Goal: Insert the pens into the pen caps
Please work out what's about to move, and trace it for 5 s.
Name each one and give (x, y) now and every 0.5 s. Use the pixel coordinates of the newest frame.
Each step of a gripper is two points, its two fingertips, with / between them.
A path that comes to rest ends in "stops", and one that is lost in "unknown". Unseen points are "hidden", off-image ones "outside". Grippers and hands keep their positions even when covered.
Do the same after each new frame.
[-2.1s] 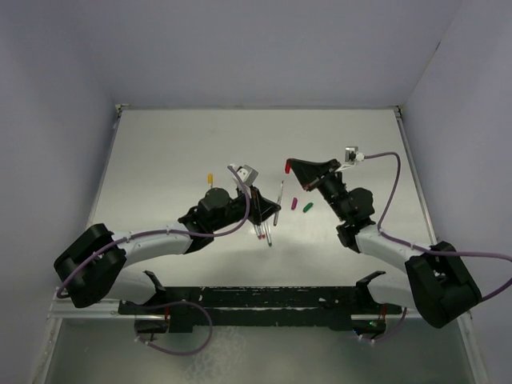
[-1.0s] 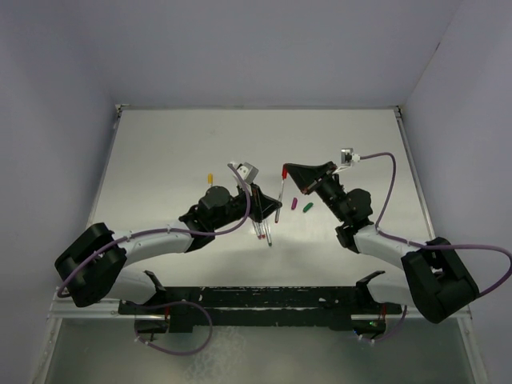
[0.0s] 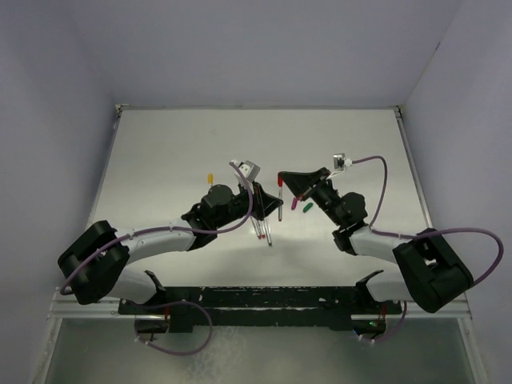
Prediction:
white pen with red end: (280, 201) (276, 201) (269, 200) (259, 194) (253, 195) (245, 190) (234, 188) (225, 192) stops
red pen cap: (280, 180) (275, 181) (268, 180) (259, 177) (252, 176) (248, 170) hidden hidden hidden hidden hidden
robot's left gripper: (281, 200)/(282, 200) (276, 198)/(276, 198) (268, 197)/(269, 197) (259, 191)/(260, 192) (255, 192)/(255, 193) (243, 186)/(244, 186) (234, 187)/(235, 187) (224, 190)/(225, 190) (223, 192)/(224, 192) (222, 185)/(229, 185) (222, 177)/(234, 176)
robot's right gripper: (280, 173)/(280, 173) (273, 175)/(273, 175) (267, 177)/(267, 177) (258, 175)/(258, 175) (252, 175)/(252, 175) (255, 178)/(261, 176) (279, 173)/(287, 170) (285, 181)/(293, 180) (284, 184)/(292, 183) (284, 186)/(292, 184) (293, 182)/(305, 182)

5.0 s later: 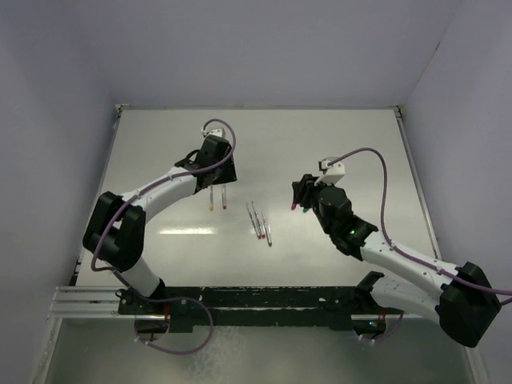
white pen with purple end: (253, 221) (253, 221) (253, 221) (253, 221) (250, 221) (247, 222) (246, 223) (244, 223) (240, 221) stops
robot's left gripper: (223, 177)/(235, 176) (239, 207)/(251, 208) (244, 221)/(257, 223) (244, 220)/(257, 222) (244, 221)/(253, 223) (240, 224)/(248, 226) (245, 226)/(245, 226) (243, 227)/(243, 227) (240, 221)/(240, 221) stops
robot's right gripper: (294, 182)/(307, 181) (309, 183)/(326, 186) (311, 184)/(325, 186) (310, 185)/(324, 188) (309, 185)/(324, 188) (308, 186)/(322, 189) (308, 185)/(322, 188) (307, 189)/(319, 191) (298, 195)/(307, 195) (292, 199)/(300, 199) (289, 203)/(296, 203)

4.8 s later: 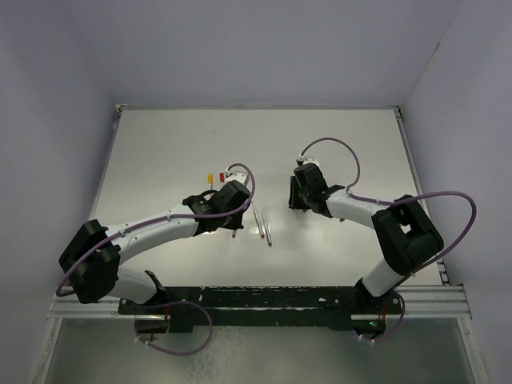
white pen with purple end: (240, 220) (240, 220) (241, 220) (247, 217) (262, 211) (276, 205) (279, 203) (278, 202) (277, 202) (276, 201) (273, 201)
purple pen cap: hidden hidden (293, 202) (291, 198) (287, 186) (284, 174) (284, 171) (283, 171) (282, 172) (280, 174) (275, 178)
robot's left gripper: (238, 221)/(238, 221) (239, 222)/(239, 222) (240, 221)/(240, 221) (242, 222)/(242, 222) (258, 218)/(258, 218) (277, 209)/(277, 209) (279, 207)/(279, 207) (277, 208)/(277, 208) (277, 207)/(277, 207) (276, 206)/(276, 206) (273, 203)/(273, 203)
robot's right gripper: (290, 202)/(297, 202) (289, 202)/(296, 202) (291, 198)/(291, 198) (291, 199)/(291, 199) (288, 180)/(288, 180) (284, 169)/(284, 169) (285, 166)/(285, 166) (285, 166)/(285, 166) (284, 167)/(284, 167) (281, 170)/(281, 170) (276, 175)/(276, 175)

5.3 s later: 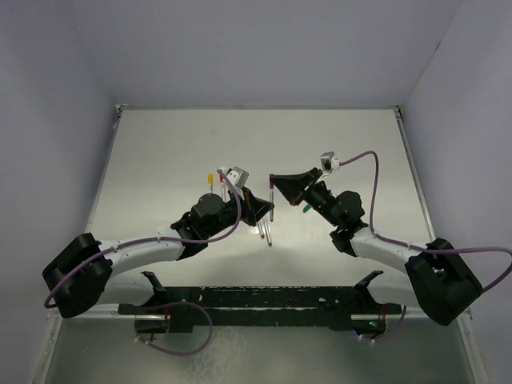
white pen with purple end: (271, 202) (266, 200) (260, 199) (256, 197) (245, 189) (236, 185) (236, 190) stops
purple pen cap: (271, 181) (262, 182) (257, 182) (255, 178) hidden hidden hidden hidden hidden hidden (233, 174)
robot's left gripper: (272, 202)/(272, 202) (267, 201)/(267, 201) (260, 199)/(260, 199) (257, 199)/(257, 199) (252, 191)/(252, 191) (239, 185)/(239, 185) (236, 190)/(236, 190) (229, 191)/(235, 191) (231, 186)/(237, 186) (246, 192)/(256, 192) (252, 210)/(265, 211)
robot's right gripper: (271, 179)/(271, 179) (262, 181)/(262, 181) (257, 181)/(257, 181) (258, 178)/(258, 178) (278, 172)/(290, 168) (289, 181)/(302, 179) (288, 184)/(301, 183) (287, 186)/(300, 184) (287, 185)/(300, 183) (298, 184)/(311, 185) (314, 187)/(327, 190)

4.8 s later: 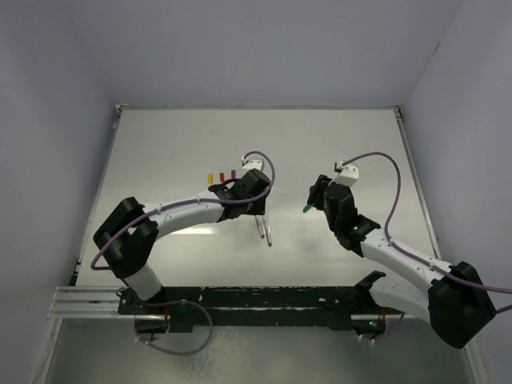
robot's left gripper: (250, 205)/(262, 206) (251, 215)/(265, 217) (248, 222)/(262, 224) (247, 223)/(257, 225) (250, 225)/(251, 226) (250, 225)/(252, 225) (247, 227)/(248, 227) (250, 221)/(251, 221) (251, 221)/(252, 222) (251, 221)/(252, 222) (250, 217)/(251, 217)
robot's right gripper: (311, 187)/(324, 189) (315, 188)/(328, 191) (315, 190)/(328, 193) (315, 190)/(328, 193) (314, 190)/(326, 193) (317, 196)/(330, 200) (334, 205)/(344, 211) (345, 205)/(355, 213) (339, 211)/(349, 218) (340, 210)/(348, 215) (339, 212)/(339, 212)

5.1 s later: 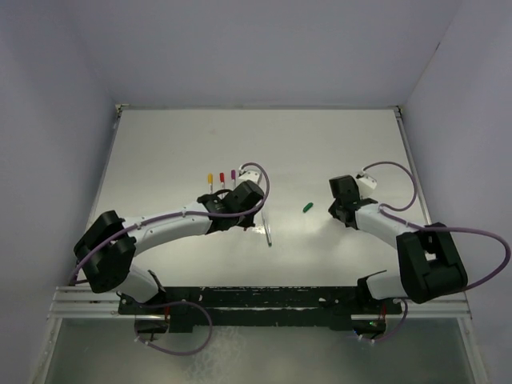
white pen with brown end: (252, 213) (253, 213) (260, 210) (269, 209) (276, 203) (278, 201) (278, 200) (277, 200) (276, 200) stops
brown pen cap: hidden (332, 201) (315, 180) (300, 169) (287, 170) (283, 170) (283, 168) (281, 169) (281, 170) (277, 172) (272, 178)
robot's left gripper: (249, 217)/(250, 217) (248, 218)/(249, 218) (258, 217)/(259, 218) (268, 217)/(269, 217) (275, 211)/(276, 212) (276, 209)/(277, 210) (276, 209)/(277, 210) (276, 209)/(276, 209) (275, 209)/(276, 209) (274, 207)/(274, 207) (273, 205)/(273, 205)
robot's right gripper: (338, 211)/(338, 211) (336, 197)/(336, 197) (314, 178)/(314, 178) (299, 165)/(299, 165) (288, 166)/(288, 166) (284, 166)/(284, 166) (284, 165)/(284, 165) (283, 166)/(283, 166) (282, 166)/(282, 166) (280, 167)/(280, 167) (272, 177)/(272, 177)

